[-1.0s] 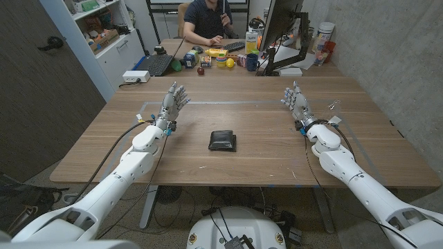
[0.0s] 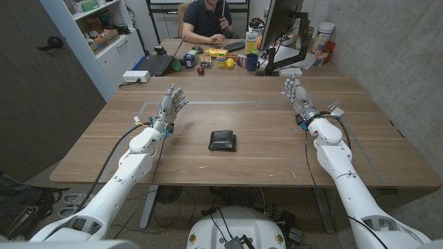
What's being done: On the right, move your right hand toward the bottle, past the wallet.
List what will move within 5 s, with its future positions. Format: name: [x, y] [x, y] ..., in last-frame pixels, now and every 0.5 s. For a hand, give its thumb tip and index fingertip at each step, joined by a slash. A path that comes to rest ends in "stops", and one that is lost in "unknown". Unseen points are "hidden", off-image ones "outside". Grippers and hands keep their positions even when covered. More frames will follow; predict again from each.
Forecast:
right robot hand: [295, 74]/[287, 80] [301, 60]/[296, 66] [304, 48]/[307, 48] [303, 48]/[315, 37] [303, 54]/[325, 32] [312, 61]/[337, 41] [321, 75]/[345, 63] [321, 84]/[342, 71] [322, 88]/[339, 80] [324, 91]/[338, 85] [325, 92]/[338, 86]
human hand on the left: [222, 35]/[222, 39] [222, 33]/[224, 37] [221, 32]/[224, 36] [221, 32]/[224, 36] [221, 33]/[223, 36] [220, 33]/[223, 36] [220, 33]/[223, 36] [220, 33]/[223, 36] [220, 33]/[223, 36] [218, 26]/[221, 28] [214, 3]/[219, 2]
human hand on the right: [223, 17]/[219, 19] [218, 26]/[214, 26] [219, 31]/[215, 33] [219, 31]/[215, 33] [219, 31]/[215, 33] [219, 31]/[215, 33] [219, 31]/[215, 33] [219, 31]/[215, 33] [219, 31]/[215, 33] [217, 32]/[214, 33] [214, 31]/[210, 33]

